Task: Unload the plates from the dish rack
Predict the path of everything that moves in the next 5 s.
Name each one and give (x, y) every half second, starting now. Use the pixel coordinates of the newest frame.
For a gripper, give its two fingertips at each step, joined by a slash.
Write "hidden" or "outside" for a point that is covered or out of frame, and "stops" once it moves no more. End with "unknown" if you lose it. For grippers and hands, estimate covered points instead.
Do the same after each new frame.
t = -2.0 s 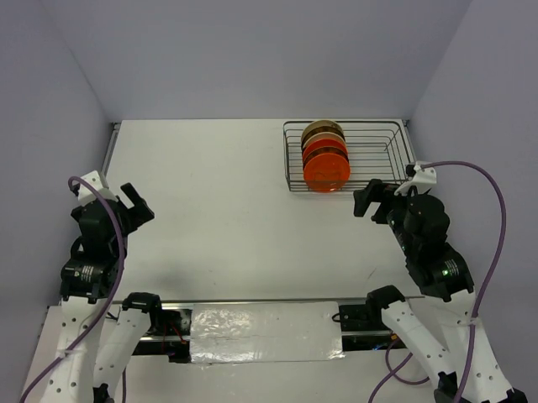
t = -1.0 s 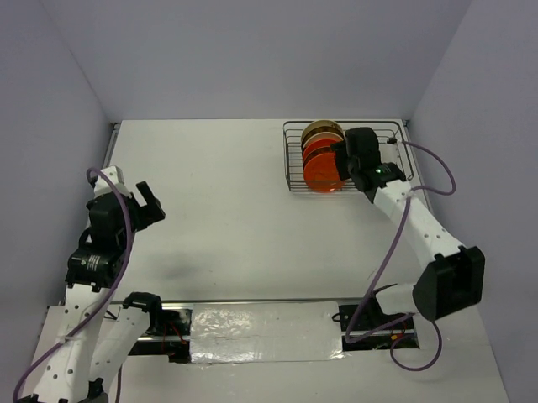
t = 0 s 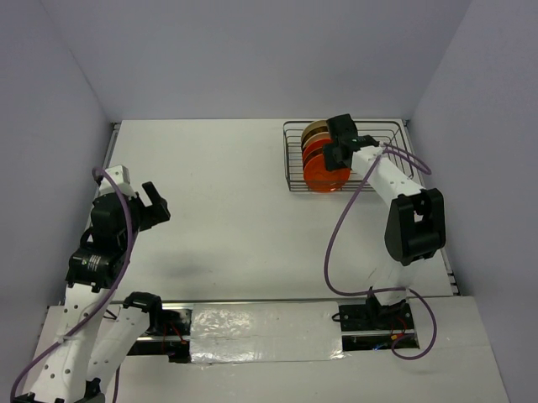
orange plate: (326, 173) (327, 173) (327, 173) (329, 169) (326, 150) (293, 135) (241, 187) (228, 187) (231, 190) (213, 196) (203, 184)
robot's left gripper: (134, 209)/(164, 200) (134, 209)/(165, 200) (134, 209)/(165, 200) (134, 209)/(165, 200) (134, 209)/(165, 200) (150, 196)/(177, 184) (190, 206)/(207, 187) (176, 213)/(195, 192) (179, 201)/(194, 179) (194, 198)/(195, 197) (186, 181)/(186, 180)
robot's right gripper: (326, 154)/(327, 163) (329, 154)/(329, 158) (327, 156)/(327, 156) (331, 153)/(331, 153) (335, 131)/(335, 131) (275, 143)/(275, 143) (240, 217)/(240, 217) (233, 214)/(233, 214) (234, 216)/(234, 216) (218, 229)/(219, 211) (274, 196)/(303, 180)

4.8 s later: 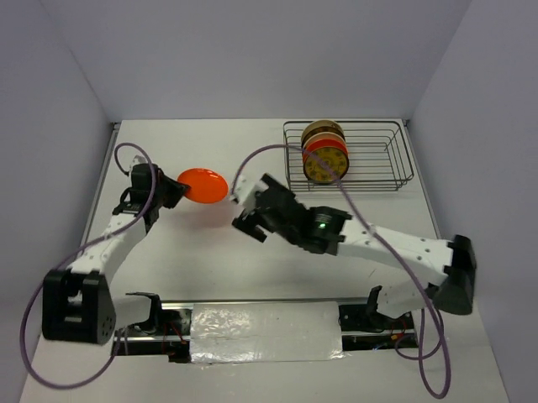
yellow patterned plate: (325, 165) (325, 165) (325, 165) (325, 165) (325, 165) (325, 165) (325, 163) (323, 124) (257, 172) (225, 200) (219, 210)
robot's left gripper: (186, 187)/(187, 187) (183, 185)/(192, 170) (150, 191)/(167, 169) (137, 208)/(165, 197) (141, 209)/(169, 200) (142, 209)/(170, 201) (142, 209)/(170, 201) (136, 211)/(163, 199) (171, 187)/(185, 167) (187, 208)/(199, 188) (194, 209)/(195, 208)
robot's right gripper: (251, 220)/(269, 192) (303, 179)/(331, 178) (320, 152)/(335, 172) (333, 144)/(337, 163) (330, 146)/(332, 157) (331, 147)/(331, 150) (329, 150)/(329, 150) (329, 122)/(329, 122) (247, 189)/(247, 189) (232, 230)/(232, 230) (222, 243)/(222, 218)

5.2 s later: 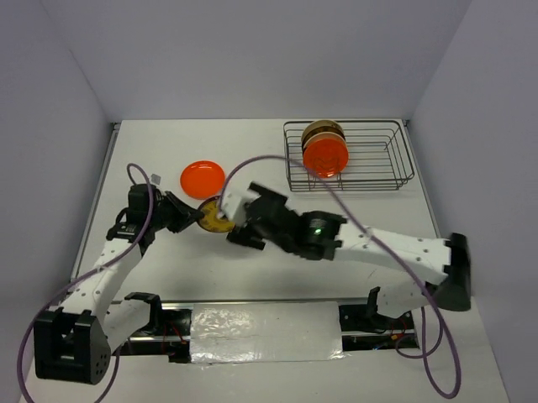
yellow patterned plate: (219, 214) (233, 225) stops
robot's left gripper: (201, 214)/(202, 213) (212, 224)/(214, 223) (183, 217)/(203, 205) (158, 206)/(187, 201) (161, 209)/(189, 205) stops
robot's right gripper: (247, 227)/(261, 197) (314, 135)/(342, 143) (332, 132)/(344, 149) (328, 143)/(331, 152) (326, 144)/(329, 154) (326, 135)/(329, 146) (325, 138)/(328, 147) (326, 140)/(326, 140) (329, 138)/(331, 146) (327, 139)/(328, 142) (330, 143)/(330, 143)

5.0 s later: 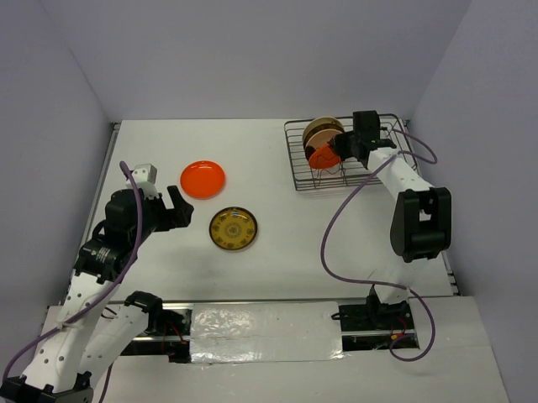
orange plate: (328, 155) (313, 118) (244, 217) (212, 228) (206, 223) (203, 187) (200, 165) (205, 171) (203, 176) stops
robot's left gripper: (163, 209)/(191, 206) (157, 206)/(186, 197) (167, 198)/(188, 184) (175, 219)/(196, 208) (188, 211)/(188, 210) (184, 173)/(184, 173) (181, 160)/(184, 158) (171, 176)/(189, 158) (150, 177)/(179, 168) (164, 207)/(192, 202) (168, 207)/(196, 204)
robot's right gripper: (330, 143)/(330, 144) (306, 118)/(306, 118) (244, 251)/(244, 250) (214, 252)/(215, 252) (221, 268)/(230, 238) (276, 239)/(306, 222) (294, 243)/(323, 231) (303, 212)/(333, 212) (318, 138)/(333, 157) (317, 125)/(324, 143) (324, 128)/(329, 143)

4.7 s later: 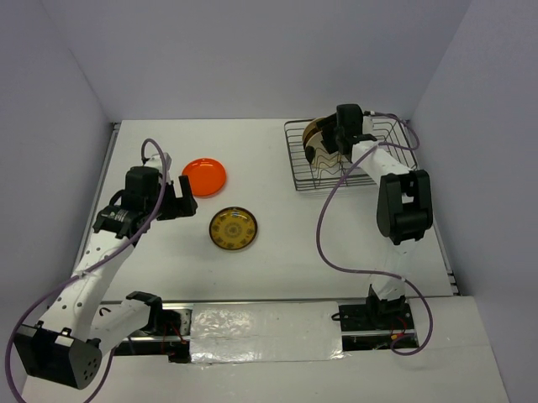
cream plate with dark patch: (326, 149) (326, 149) (327, 149) (326, 143) (324, 121) (277, 178) (243, 205) (247, 217) (288, 237) (296, 244) (296, 246)
robot's left gripper: (167, 207)/(195, 204) (168, 207)/(196, 204) (168, 207)/(196, 204) (169, 207)/(197, 204) (164, 199)/(193, 194) (191, 172)/(208, 158) (208, 203)/(219, 193) (227, 209)/(227, 209) (276, 231)/(276, 231) (267, 227)/(290, 219) (192, 196)/(224, 197)
robot's right gripper: (317, 124)/(323, 140) (326, 129)/(330, 142) (329, 131)/(330, 133) (330, 134)/(330, 135) (333, 104)/(334, 104) (259, 208)/(259, 208) (242, 230)/(242, 230) (242, 244)/(252, 212) (319, 187)/(348, 186) (318, 163)/(342, 175) (328, 133)/(334, 145)

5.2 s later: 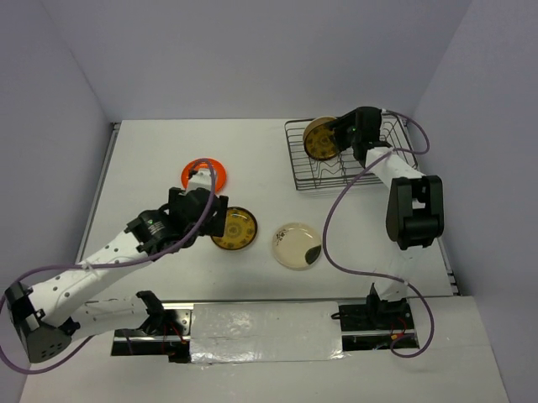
yellow patterned plate: (325, 142) (325, 142) (325, 142) (324, 140) (324, 142) (324, 132) (318, 108) (273, 187) (250, 207) (243, 204) (227, 205)
robot's left gripper: (187, 213)/(219, 219) (189, 220)/(219, 228) (187, 219)/(217, 226) (186, 219)/(216, 227) (185, 218)/(215, 226) (180, 218)/(210, 224) (169, 187)/(202, 178) (203, 178)/(226, 164) (217, 198)/(242, 187) (211, 198)/(233, 189) (211, 196)/(211, 196)
robot's right gripper: (325, 124)/(330, 136) (323, 119)/(326, 127) (328, 119)/(331, 127) (328, 121)/(330, 127) (328, 126)/(328, 127) (325, 131)/(325, 131) (308, 100)/(309, 100) (275, 215)/(276, 215) (255, 229)/(255, 228) (253, 230)/(253, 230) (249, 240)/(262, 210)

